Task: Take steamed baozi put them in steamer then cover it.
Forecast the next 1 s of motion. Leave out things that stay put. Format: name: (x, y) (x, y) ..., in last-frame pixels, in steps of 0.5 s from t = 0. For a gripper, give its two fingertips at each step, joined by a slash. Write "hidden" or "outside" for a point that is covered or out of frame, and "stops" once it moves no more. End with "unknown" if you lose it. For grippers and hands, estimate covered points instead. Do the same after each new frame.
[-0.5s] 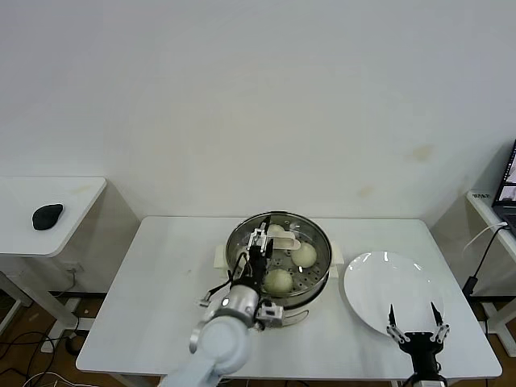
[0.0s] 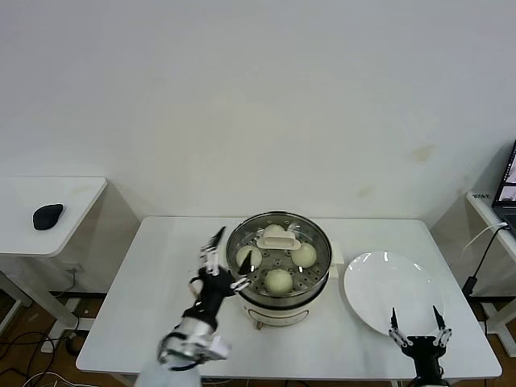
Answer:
robot's left gripper: (236, 227)/(258, 252) (157, 268)/(196, 276) (132, 317)/(169, 317)
robot's right gripper: (439, 310)/(400, 310) (418, 317)/(382, 320) (401, 326)/(365, 331)

